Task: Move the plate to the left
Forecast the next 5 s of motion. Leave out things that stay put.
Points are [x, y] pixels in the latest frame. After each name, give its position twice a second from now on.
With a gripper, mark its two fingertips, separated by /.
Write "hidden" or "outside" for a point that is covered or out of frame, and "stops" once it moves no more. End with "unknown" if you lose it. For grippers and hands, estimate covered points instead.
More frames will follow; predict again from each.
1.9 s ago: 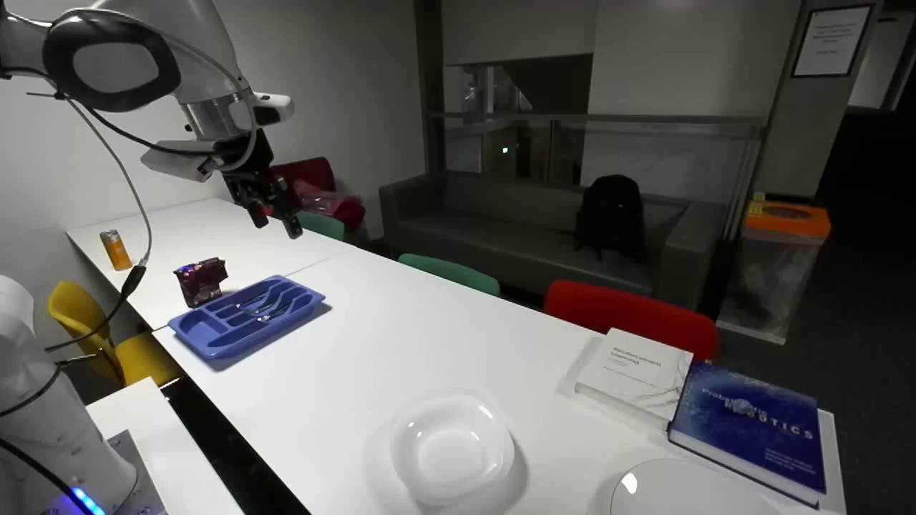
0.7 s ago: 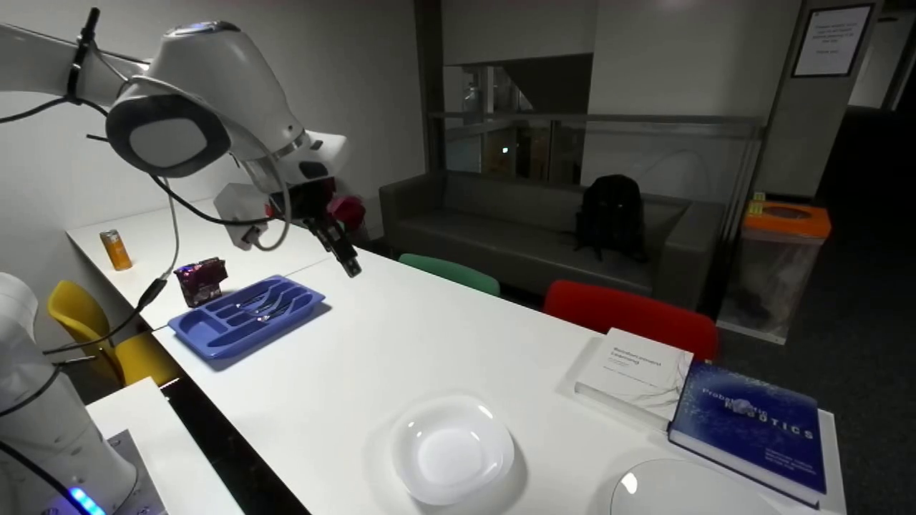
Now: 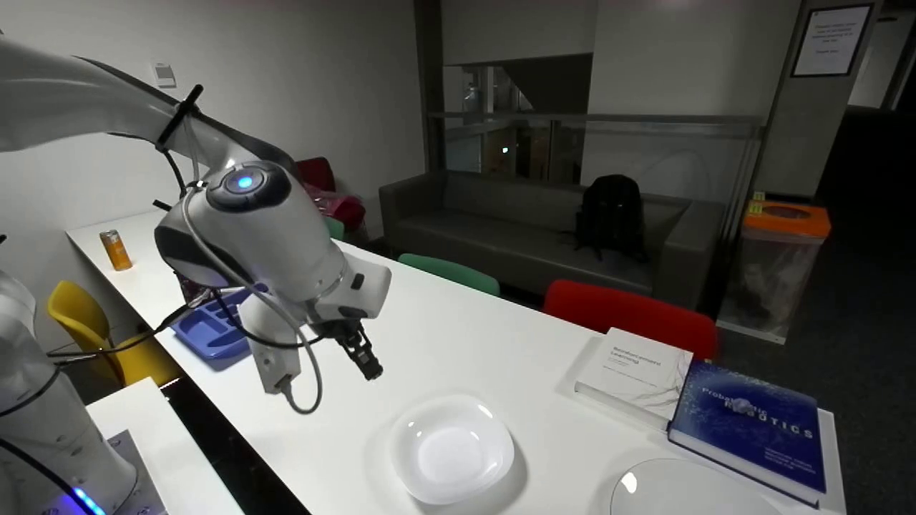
gripper: [377, 376]/[354, 337] [374, 419]/[362, 369] [375, 415]/[363, 366] [392, 401]/[384, 350] [390, 453]/[384, 392] [401, 469]/[390, 410] [415, 487]/[404, 429] [423, 512]/[413, 453] stops

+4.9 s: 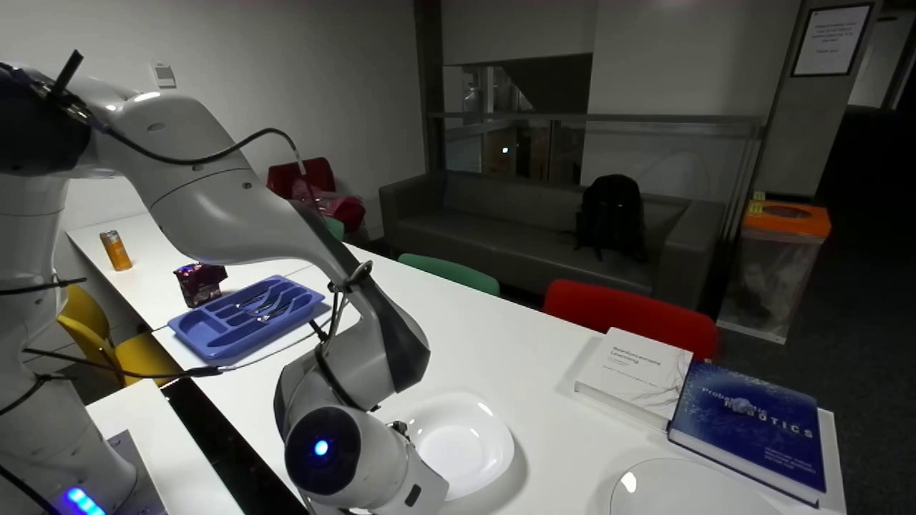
white deep plate: [452, 446] [452, 446] [452, 446] [453, 444] [454, 442] [457, 436] [459, 430] stops
gripper: [418, 512]/[409, 453] [418, 507]/[412, 448] [417, 503]/[414, 444] [419, 500]/[417, 441] [423, 497]/[424, 438] [426, 490]/[425, 433] [428, 482]/[426, 426] [430, 482]/[428, 426] stops

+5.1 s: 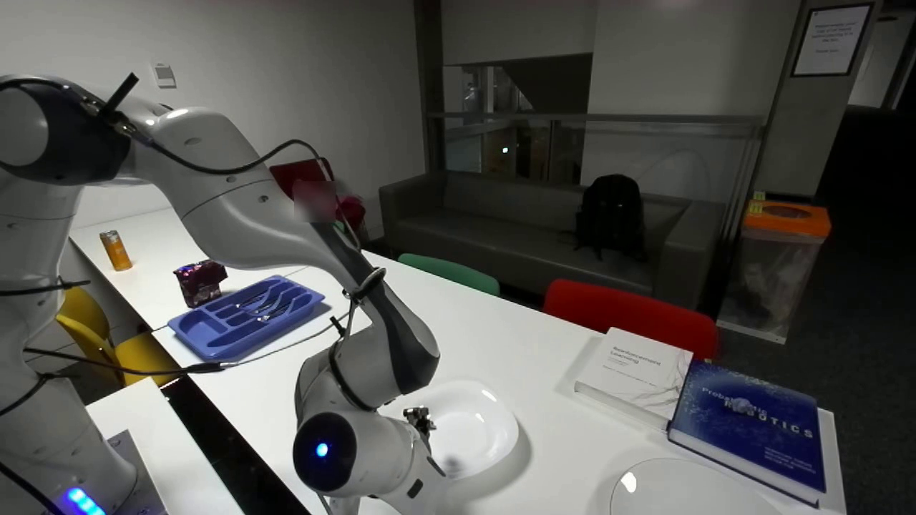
gripper: [433, 489]/[430, 433] [437, 486]/[436, 431] [444, 482]/[445, 428] [451, 473]/[452, 440] [455, 459]/[455, 454] [456, 459]/[456, 454] [462, 464]/[462, 459] [465, 423]/[464, 418] [458, 379]/[456, 376] [426, 365]/[424, 362] [420, 370]/[418, 367]

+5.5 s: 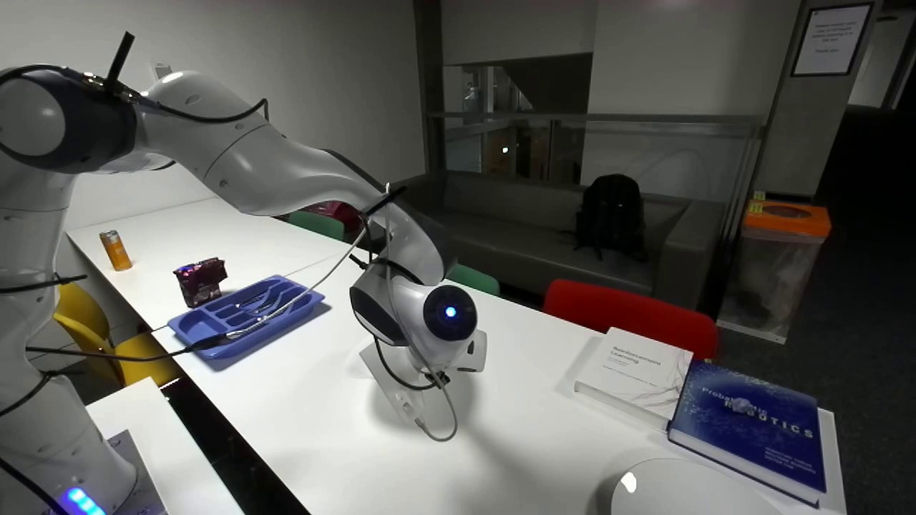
white deep plate: [409, 345] [401, 347] [392, 346] [389, 342] [385, 337] [382, 337] [379, 342] [375, 339] [372, 332] stops
gripper: [420, 371]/[418, 367] [416, 374]/[414, 370] [411, 364]/[409, 361] [413, 352]/[410, 350] [411, 347]/[409, 344] [410, 351]/[408, 349] [407, 358]/[405, 355] [402, 354]/[401, 352] [398, 343]/[396, 341] stops

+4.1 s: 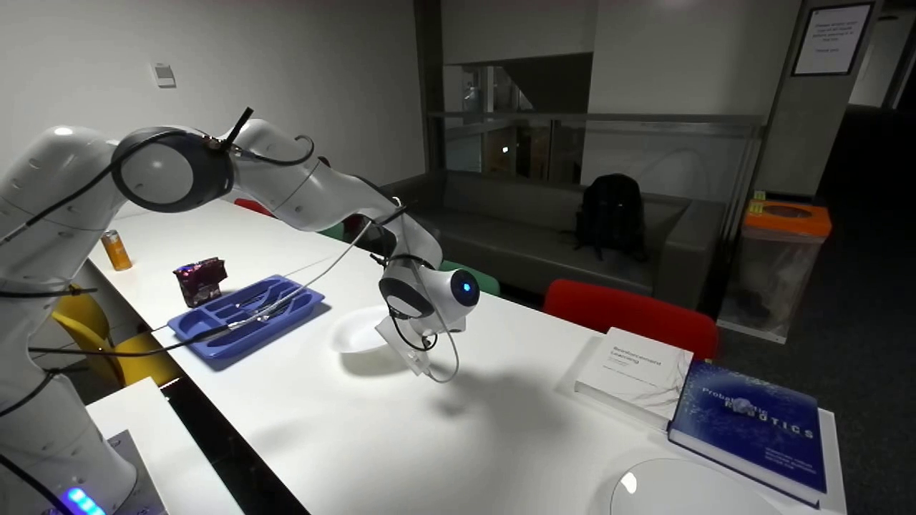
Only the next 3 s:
gripper: [397, 341]/[395, 339] [395, 343]/[393, 341] [396, 342]/[394, 340] [402, 345]/[389, 333] [409, 349]/[386, 326] [410, 355]/[390, 327] [390, 365]/[377, 331]

